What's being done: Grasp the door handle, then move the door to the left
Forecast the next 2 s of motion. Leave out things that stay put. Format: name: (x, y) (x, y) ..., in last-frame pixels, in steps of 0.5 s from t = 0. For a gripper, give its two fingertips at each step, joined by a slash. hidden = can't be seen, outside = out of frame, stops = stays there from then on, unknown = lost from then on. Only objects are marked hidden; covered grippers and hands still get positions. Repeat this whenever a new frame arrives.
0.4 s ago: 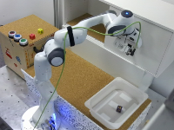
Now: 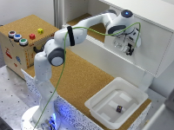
white sliding cabinet door: (135, 40) (135, 40) (133, 39) (128, 36) (117, 31)
gripper: (133, 46)/(124, 41) (134, 46)/(125, 40) (130, 44)/(127, 42) (125, 41)/(122, 40) (113, 35)/(110, 34)

